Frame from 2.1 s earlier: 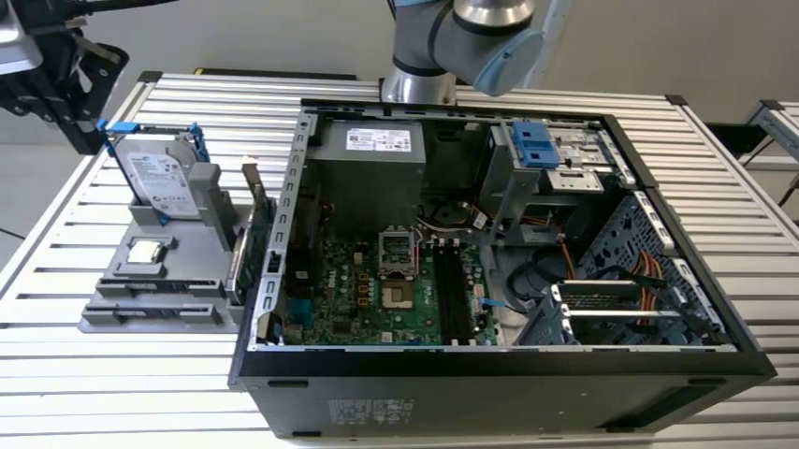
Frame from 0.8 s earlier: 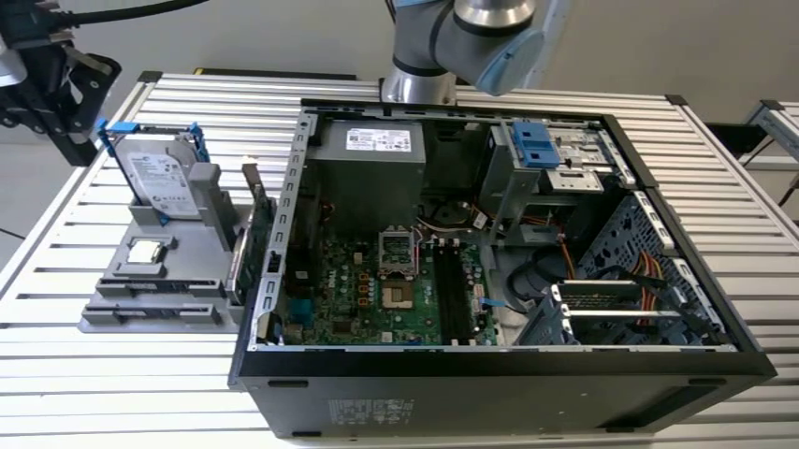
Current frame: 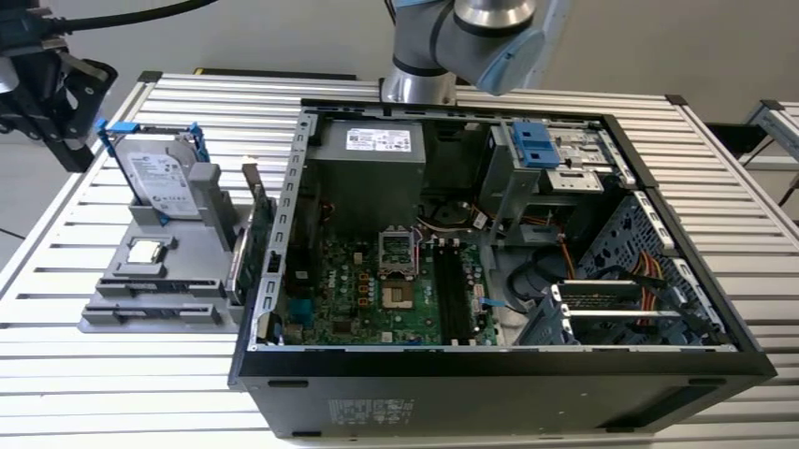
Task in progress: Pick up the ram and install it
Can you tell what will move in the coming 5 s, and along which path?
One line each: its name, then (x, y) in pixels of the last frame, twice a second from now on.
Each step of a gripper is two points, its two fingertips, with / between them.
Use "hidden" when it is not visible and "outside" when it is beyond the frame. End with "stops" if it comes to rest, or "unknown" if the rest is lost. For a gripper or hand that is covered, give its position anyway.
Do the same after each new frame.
gripper: (82, 165)/(82, 165) (80, 169)/(80, 169) (78, 173)/(78, 173) (77, 175)/(77, 175) stops

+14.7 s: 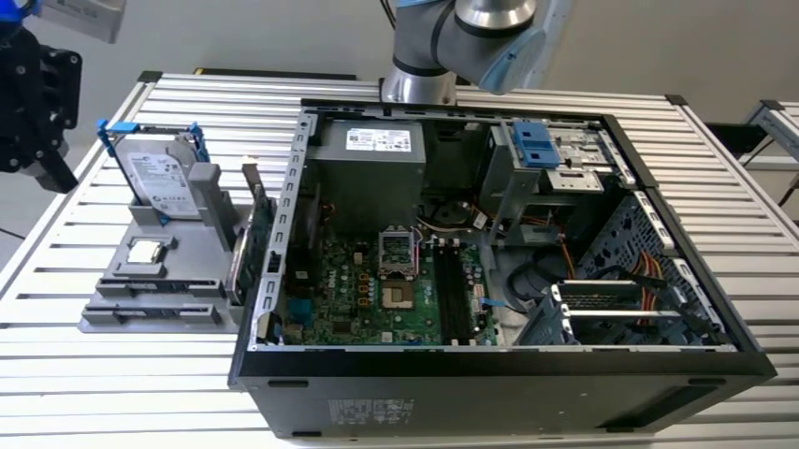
gripper: (62, 187)/(62, 187) (63, 188)/(63, 188) (63, 188)/(63, 188) (63, 188)/(63, 188) (63, 189)/(63, 189) (63, 189)/(63, 189) (63, 189)/(63, 189) (64, 189)/(64, 189) (73, 144)/(33, 216) stops

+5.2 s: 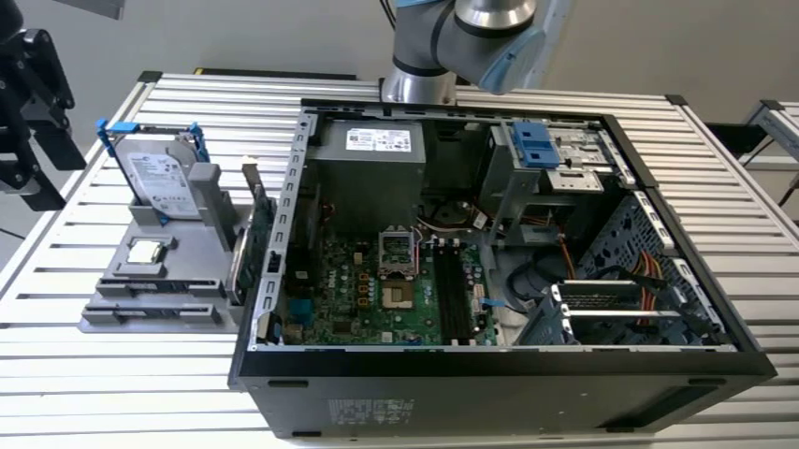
gripper: (73, 143)/(33, 216) (74, 144)/(33, 217) (77, 146)/(34, 219) (79, 149)/(37, 222) (80, 150)/(37, 223) (81, 151)/(38, 224) (82, 154)/(40, 227) (84, 157)/(41, 229) (86, 159)/(42, 232) stops

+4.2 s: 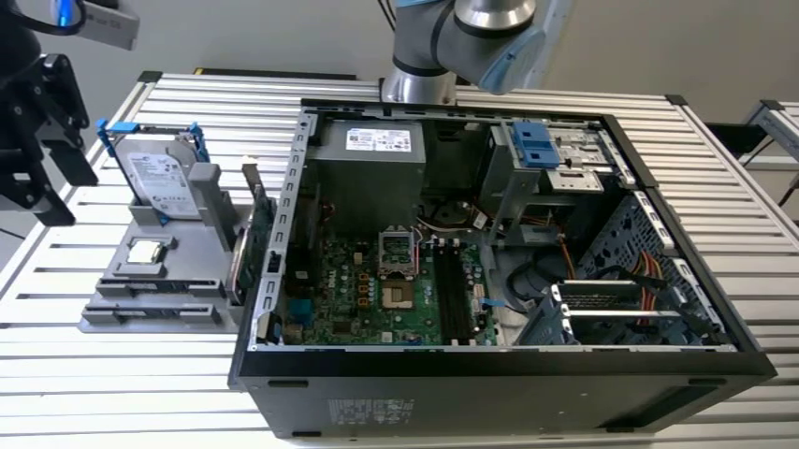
gripper: (87, 160)/(43, 233) (88, 162)/(44, 234) (91, 164)/(45, 236) (93, 167)/(47, 239) (95, 169)/(49, 241) (97, 172)/(51, 244) (98, 174)/(53, 246) (100, 177)/(55, 249) (102, 180)/(57, 252) (103, 183)/(59, 254) (105, 186)/(61, 257)

